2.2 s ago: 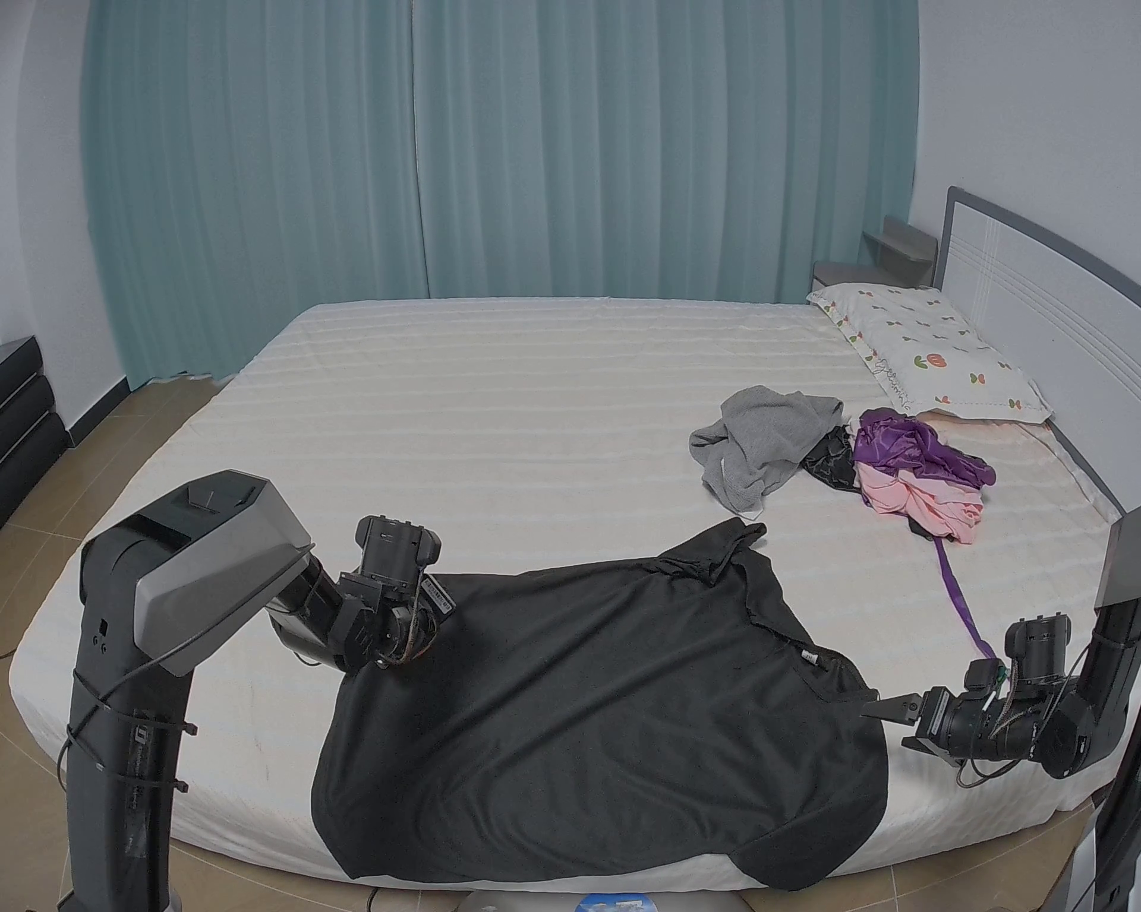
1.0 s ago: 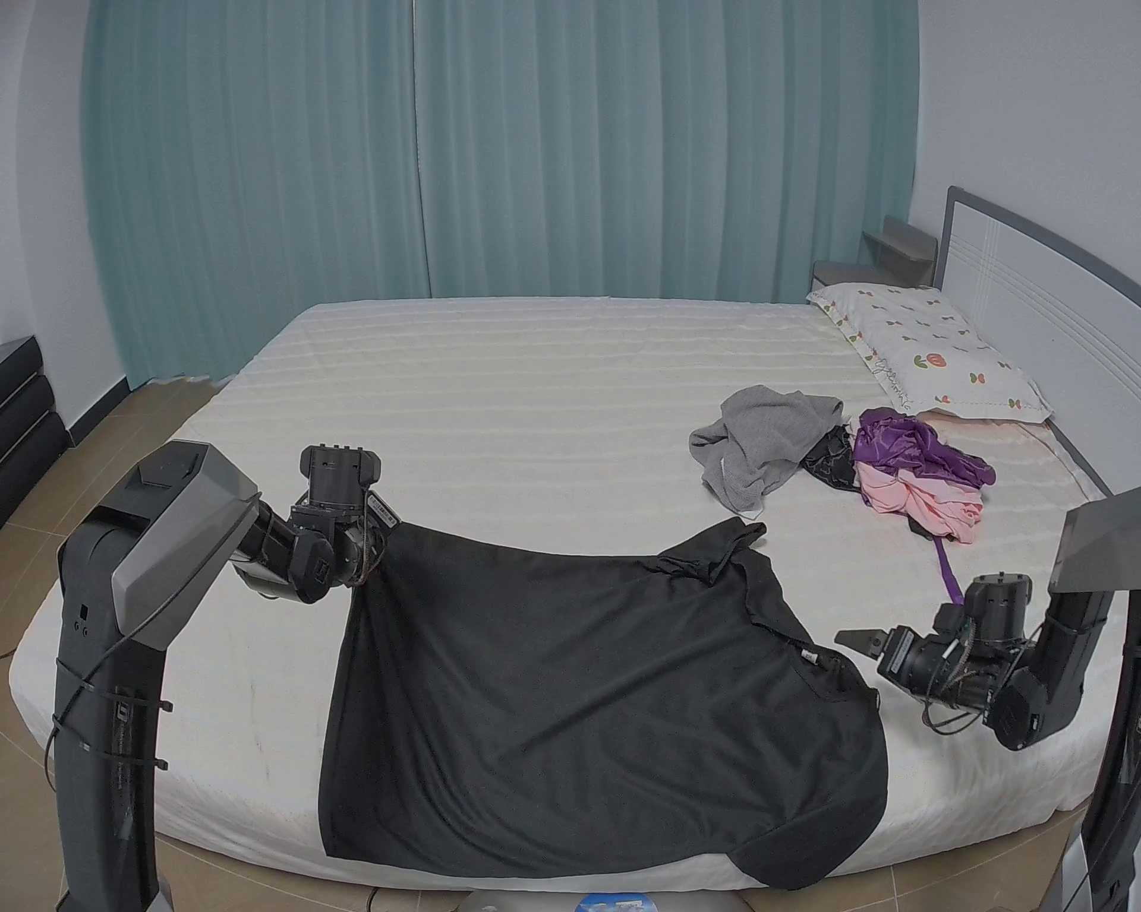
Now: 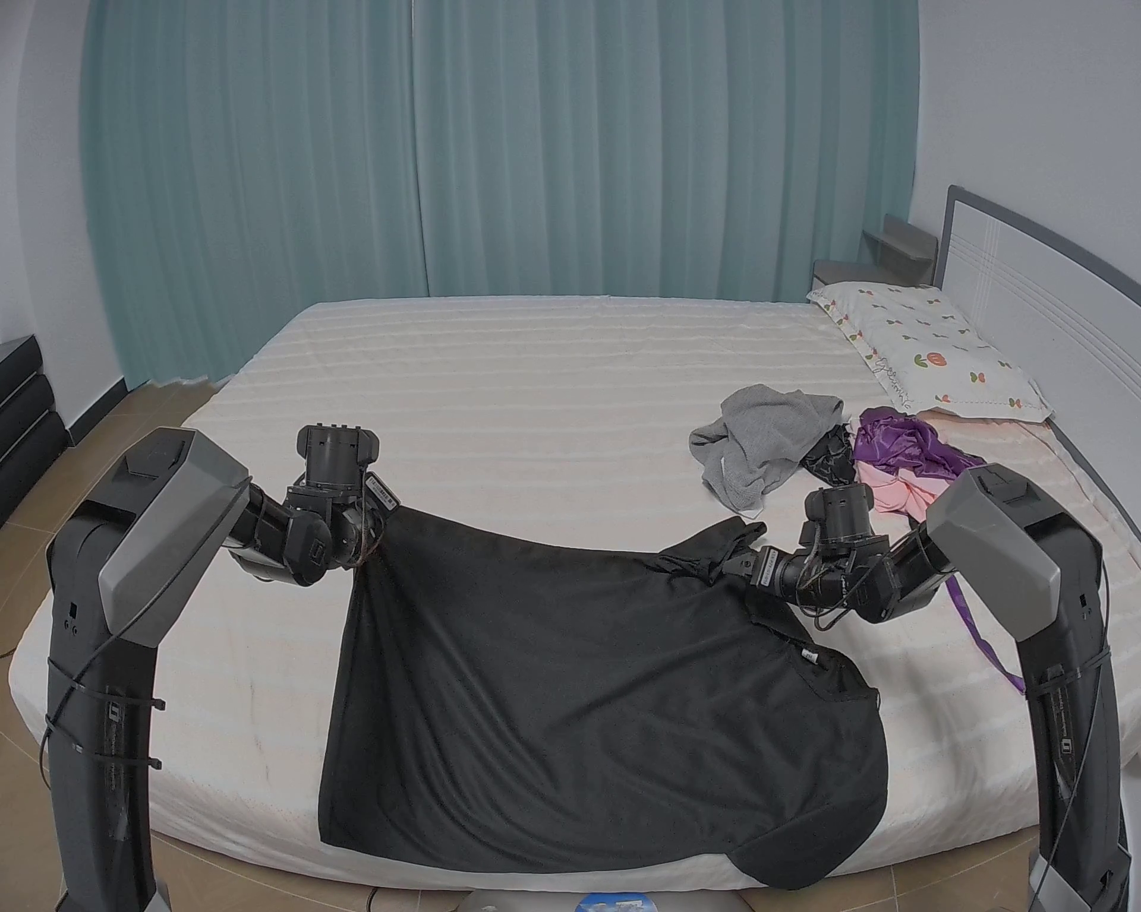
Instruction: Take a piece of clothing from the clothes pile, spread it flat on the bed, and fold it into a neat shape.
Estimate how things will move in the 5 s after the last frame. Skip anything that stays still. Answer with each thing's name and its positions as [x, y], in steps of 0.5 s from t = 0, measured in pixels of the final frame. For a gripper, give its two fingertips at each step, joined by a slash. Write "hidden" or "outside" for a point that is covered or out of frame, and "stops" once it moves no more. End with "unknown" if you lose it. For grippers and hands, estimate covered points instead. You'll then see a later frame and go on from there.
black T-shirt: [595, 698] [594, 693] [602, 674] [605, 685] [606, 689] [606, 689] [607, 688] [609, 688] [610, 688] [610, 674] [609, 658]
robot's left gripper: [361, 515]/[364, 512] [356, 507]/[359, 504] [352, 506]/[355, 503] [344, 547]/[385, 505] [329, 569]/[375, 516] [336, 613]/[366, 544] [343, 617]/[366, 543] [340, 630]/[364, 556] [337, 639]/[363, 566] [336, 671]/[367, 598] [326, 735]/[375, 677]
robot's right gripper: [728, 570]/[780, 591] [766, 558]/[770, 559] [789, 527]/[792, 529] [765, 527]/[813, 558] [780, 528]/[827, 566] [729, 538]/[776, 581] [718, 542]/[768, 582] [812, 515]/[854, 558] [815, 544]/[856, 589] [838, 619]/[878, 665] [853, 646]/[889, 695]

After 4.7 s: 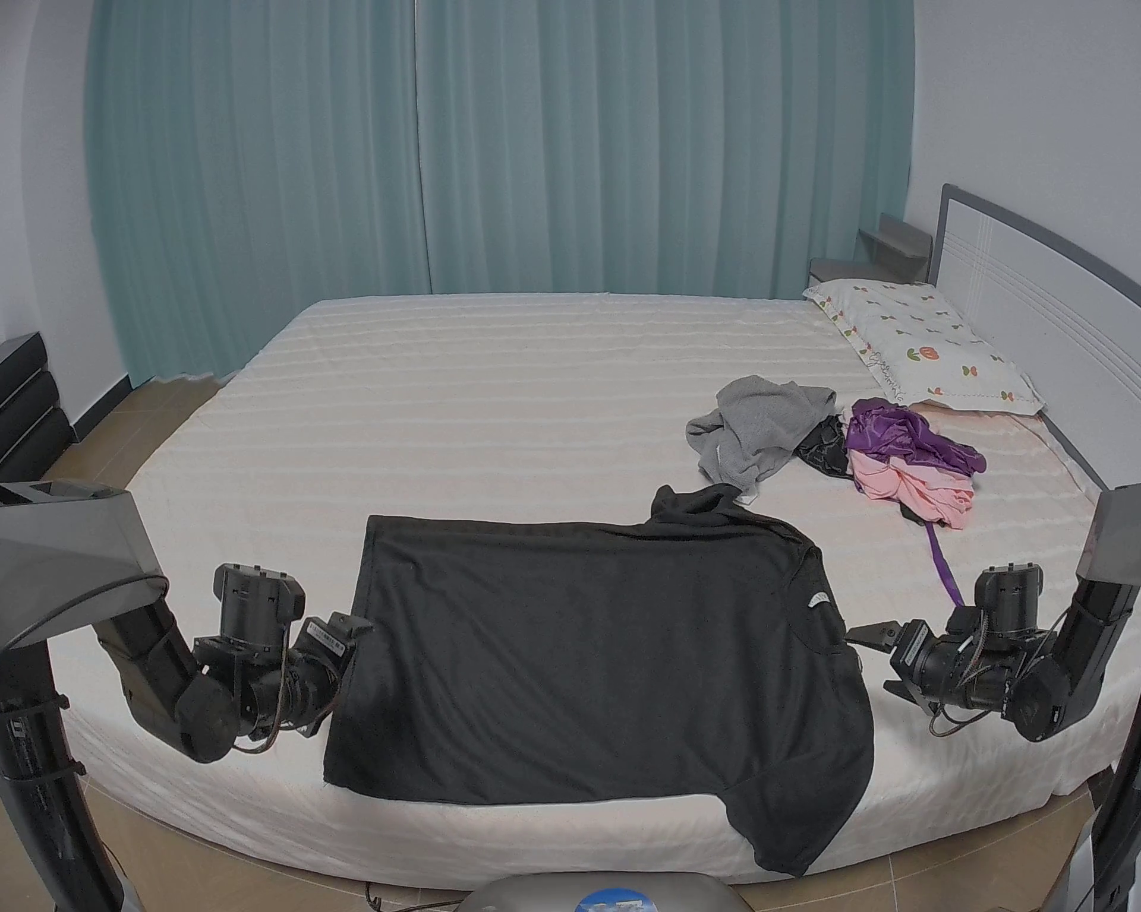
black T-shirt: [610, 664] [608, 654] [608, 650] [607, 650] [605, 650] [600, 649] stops
robot's left gripper: [334, 699]/[368, 627] [318, 756]/[373, 704] [321, 770]/[381, 725] [345, 757]/[354, 751] [325, 762]/[329, 761] [304, 755]/[308, 753] [309, 744]/[312, 742] [322, 744]/[326, 741] stops
robot's right gripper: [849, 636]/[886, 683] [852, 649]/[888, 698] [851, 653]/[887, 702] [850, 663]/[888, 709] [843, 690]/[886, 728] [828, 691]/[869, 724] [850, 672]/[852, 674] [831, 652]/[847, 666] [823, 690]/[869, 713] [803, 734]/[852, 749] [829, 749]/[832, 750]

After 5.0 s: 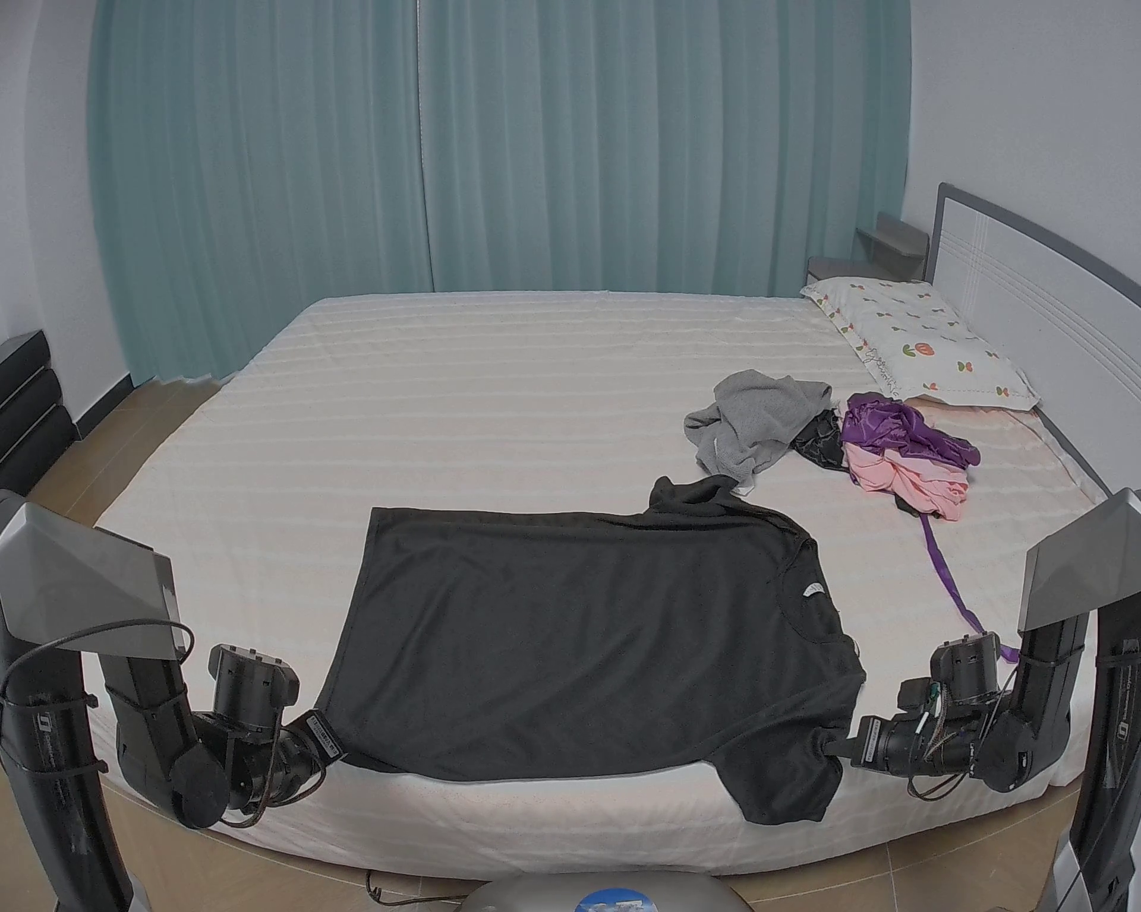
black T-shirt: [597, 643] [608, 647] [606, 652] [601, 654] [601, 654] [599, 654] [629, 660] [636, 672] [636, 683] [630, 692] [624, 701]
robot's left gripper: [323, 748]/[326, 746] [321, 758]/[324, 756] [318, 779]/[322, 777] [318, 794]/[332, 789] [280, 771]/[346, 738] [270, 736]/[328, 693] [274, 735]/[331, 691] [298, 745]/[356, 700] [309, 748]/[367, 702] [313, 742]/[369, 691] [321, 738]/[375, 684]
robot's right gripper: [829, 749]/[832, 750] [866, 779]/[869, 780] [874, 798]/[877, 798] [864, 797]/[882, 798] [847, 742]/[896, 755] [844, 707]/[884, 737] [846, 690]/[883, 724] [843, 685]/[879, 721] [844, 684]/[880, 720] [840, 644]/[880, 679] [811, 604]/[860, 635]

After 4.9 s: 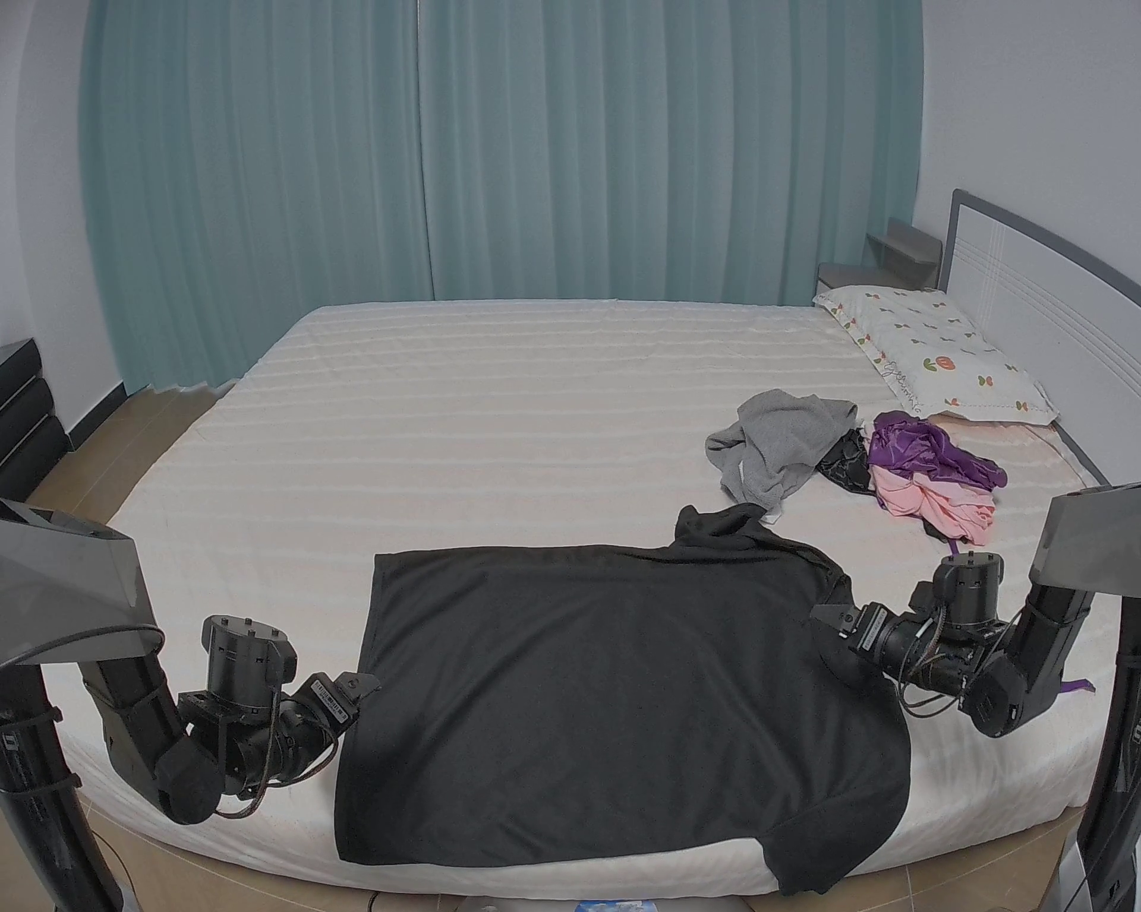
robot's left gripper: [319, 738]/[373, 685] [324, 731]/[377, 677] [324, 728]/[377, 673] [324, 732]/[377, 678] [324, 733]/[377, 680] [322, 733]/[375, 679] [323, 735]/[375, 681] [323, 731]/[375, 677] [331, 662]/[379, 604] [360, 582]/[405, 526] [379, 586]/[427, 541]
robot's right gripper: [815, 613]/[863, 646] [795, 574]/[847, 601] [774, 560]/[831, 572] [777, 545]/[796, 547] [803, 530]/[810, 532] [755, 531]/[807, 548] [783, 541]/[786, 542] [808, 507]/[811, 508] [818, 507]/[820, 509] [816, 522]/[819, 523] [811, 526]/[814, 528]

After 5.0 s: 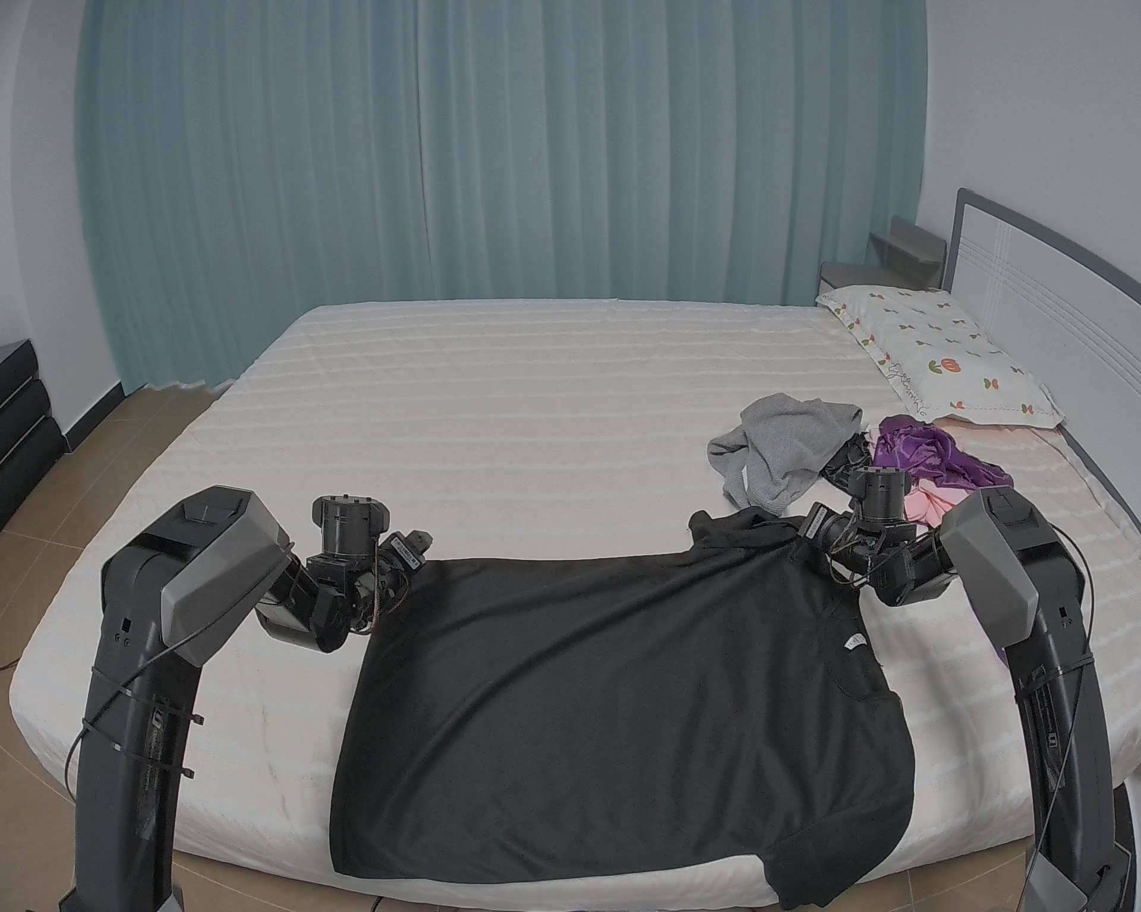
black T-shirt: [629, 711] [629, 711] [624, 693] [622, 686] [624, 698] [624, 698] [624, 698] [645, 675] [651, 651] [627, 648] [603, 654]
robot's left gripper: [379, 586]/[427, 541] [398, 564]/[401, 562] [364, 531]/[366, 529] [365, 527]/[367, 524] [359, 553]/[386, 523] [336, 568]/[381, 518] [317, 612]/[364, 555] [320, 724]/[364, 661] [332, 742]/[374, 676] [347, 748]/[391, 681] [321, 748]/[375, 695]
robot's right gripper: [811, 526]/[814, 528] [812, 521]/[814, 522] [814, 497]/[816, 499] [811, 492]/[814, 494] [788, 502]/[825, 525] [802, 506]/[847, 540] [833, 563]/[875, 606] [860, 655]/[893, 706] [860, 673]/[890, 726] [855, 676]/[887, 728] [849, 683]/[883, 733]

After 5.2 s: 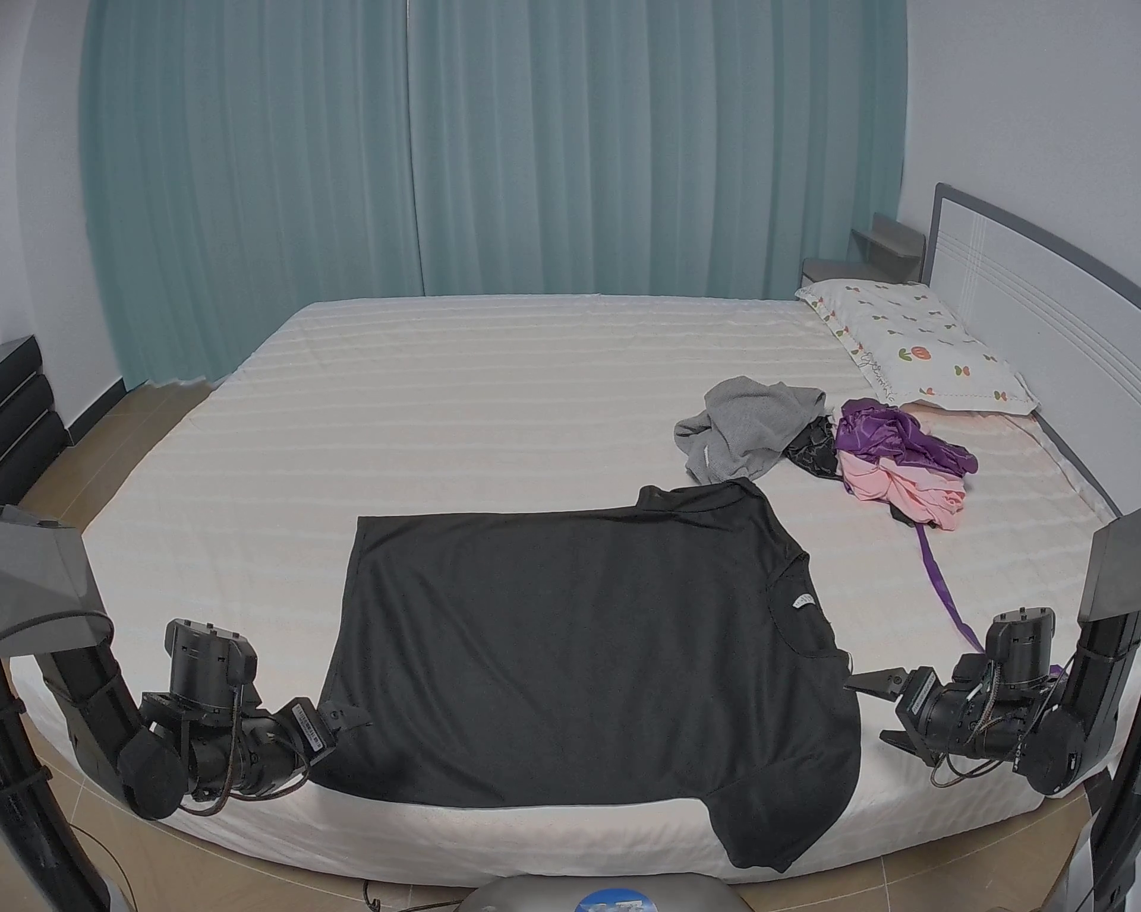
robot's left gripper: [305, 761]/[365, 718] [296, 769]/[361, 737] [305, 774]/[359, 751] [318, 765]/[322, 763] [309, 766]/[313, 764] [306, 761]/[310, 759] stops
robot's right gripper: [849, 684]/[883, 734] [847, 687]/[882, 737] [849, 678]/[881, 726] [848, 692]/[883, 738] [824, 697]/[868, 735] [842, 688]/[845, 690] [840, 651]/[842, 653] [829, 638]/[835, 642] [822, 658]/[870, 688] [814, 718]/[862, 738] [795, 740]/[846, 756]

